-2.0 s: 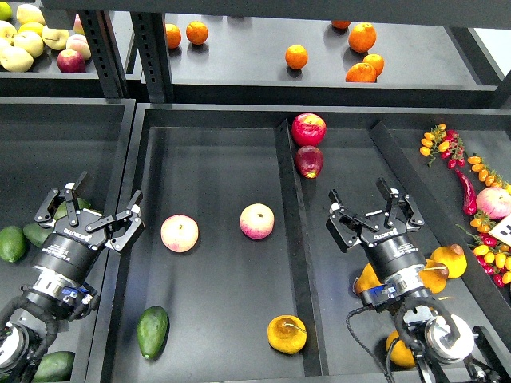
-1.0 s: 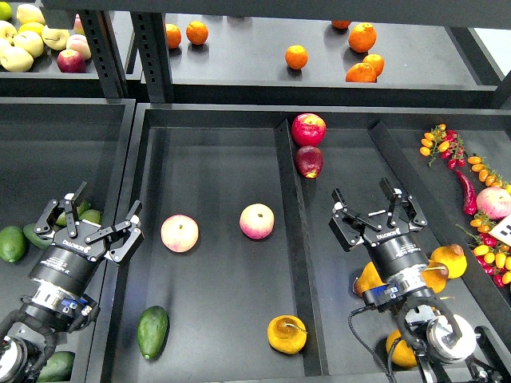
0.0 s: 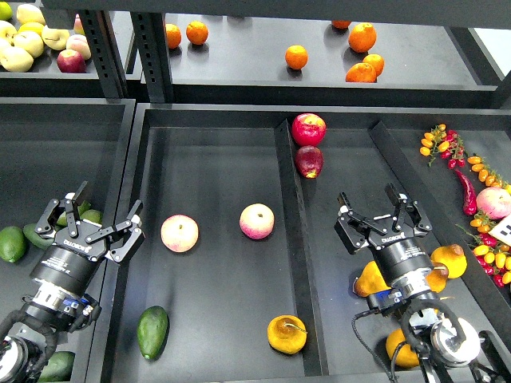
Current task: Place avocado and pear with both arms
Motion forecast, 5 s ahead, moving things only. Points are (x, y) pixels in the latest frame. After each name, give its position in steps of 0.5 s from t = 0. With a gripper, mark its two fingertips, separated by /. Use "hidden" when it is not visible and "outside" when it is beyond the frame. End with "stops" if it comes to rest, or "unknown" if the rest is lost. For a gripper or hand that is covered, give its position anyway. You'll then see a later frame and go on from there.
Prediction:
robot's left gripper: (101, 187)/(148, 207) (98, 196)/(145, 215) (123, 166)/(168, 192) (176, 171)/(199, 220) (207, 210)/(204, 261) (197, 260)/(170, 301) (178, 305)/(140, 338) (183, 321)/(138, 339) (191, 334)/(145, 346) (180, 329)/(134, 339) (172, 326)/(126, 335)
robot's right gripper: (386, 191)/(344, 198) (391, 198)/(349, 203) (392, 199)/(350, 204) (387, 187)/(345, 192) (380, 154)/(339, 159) (378, 138)/(338, 140) (378, 119)/(338, 120) stops

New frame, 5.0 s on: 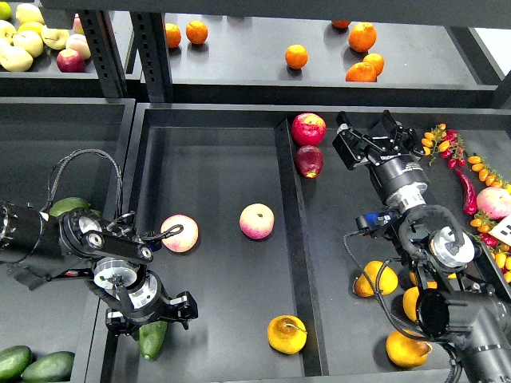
green avocado: (152, 332) (152, 332) (156, 331) (156, 331) (159, 332) (164, 334) (172, 287) (128, 230) (58, 230) (18, 268) (32, 287)
robot's left gripper: (173, 326)/(127, 335) (171, 324)/(126, 332) (175, 326)/(131, 334) (172, 329)/(130, 337) (167, 333)/(136, 339) (166, 340)/(156, 342) (189, 303)/(180, 306) (134, 235)/(125, 239) (38, 234)/(27, 239) (16, 277)/(5, 282) (36, 291)/(24, 298)
robot's right gripper: (380, 121)/(341, 120) (380, 122)/(341, 121) (378, 124)/(340, 123) (379, 126)/(340, 125) (378, 131)/(340, 130) (378, 133)/(340, 132) (377, 134)/(339, 133) (380, 120)/(342, 118) (378, 51)/(336, 52) (377, 47)/(334, 48) (376, 48)/(333, 49)

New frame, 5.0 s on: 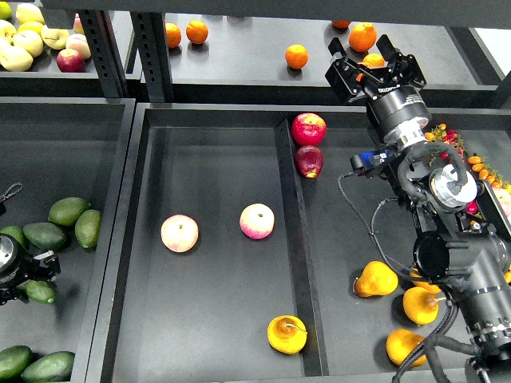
green avocado: (34, 289) (33, 296) stops
robot's left gripper: (35, 292)/(23, 299) (38, 301)/(23, 309) (45, 297)/(8, 316) (50, 273)/(7, 299) (11, 224)/outside (54, 168)/(65, 212) (33, 144)/(73, 180) (11, 176)/(65, 192) outside/(41, 206) (8, 200)/(62, 211) (12, 199)/(65, 210)
robot's right gripper: (376, 48)/(333, 49) (375, 47)/(333, 48) (368, 57)/(326, 60) (367, 64)/(325, 66) (366, 84)/(325, 86) (352, 121)/(312, 125) (319, 158)/(281, 167) (293, 179)/(259, 202) (290, 201)/(265, 238) (288, 219)/(276, 265) (281, 266)/(282, 314)

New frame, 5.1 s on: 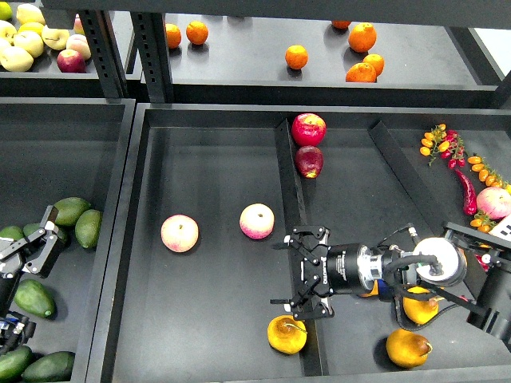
yellow pear: (287, 334) (287, 334) (286, 336) (287, 334) (287, 334) (287, 334) (287, 334) (287, 334) (283, 325) (278, 315) (294, 292)
robot's left gripper: (12, 199)/(65, 210) (12, 199)/(65, 210) (18, 199)/(70, 211) (17, 200)/(70, 211) (18, 201)/(70, 213) (17, 202)/(70, 214) (17, 204)/(69, 216) (17, 205)/(70, 216) (16, 207)/(69, 219) (16, 209)/(69, 221) (22, 210)/(74, 222)
robot's right gripper: (282, 274)/(285, 322) (294, 292)/(300, 340) (297, 324)/(307, 372) (298, 314)/(307, 361) (297, 302)/(303, 348) (288, 301)/(293, 346) (284, 307)/(289, 349) (289, 309)/(292, 343) (288, 317)/(288, 328) (284, 316)/(284, 323) (281, 273)/(280, 280)

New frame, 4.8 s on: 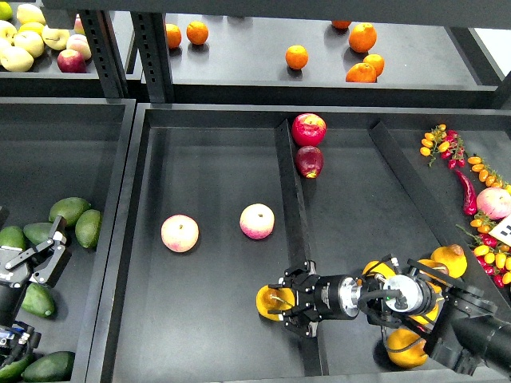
yellow pear: (275, 302) (333, 269) (350, 314) (359, 329) (369, 327) stops
robot's left gripper: (19, 210)/(71, 221) (24, 210)/(75, 222) (24, 217)/(76, 228) (23, 223)/(74, 234) (23, 224)/(75, 235) (25, 224)/(76, 235) (25, 224)/(76, 235) (29, 224)/(80, 236) (33, 224)/(84, 236) (51, 200)/(100, 215) (48, 104)/(102, 122)
robot's right gripper: (278, 291)/(277, 298) (324, 259)/(323, 265) (354, 302)/(353, 310) (362, 319)/(361, 328) (372, 310)/(372, 332) (384, 298)/(381, 335) (376, 274)/(369, 311) (343, 234)/(327, 271) (328, 190)/(297, 212) (333, 175)/(300, 196) (384, 119)/(342, 132)

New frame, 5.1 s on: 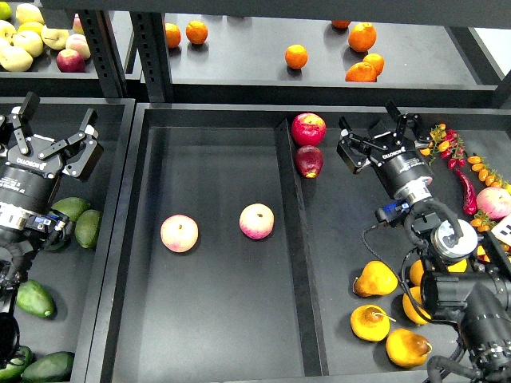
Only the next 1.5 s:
robot's left gripper: (51, 96)/(104, 113) (59, 150)/(105, 162) (31, 157)/(84, 173) (35, 180)/(87, 196)
robot's right gripper: (388, 107)/(346, 119) (391, 174)/(351, 180) (406, 222)/(363, 227) (382, 228)/(340, 235)

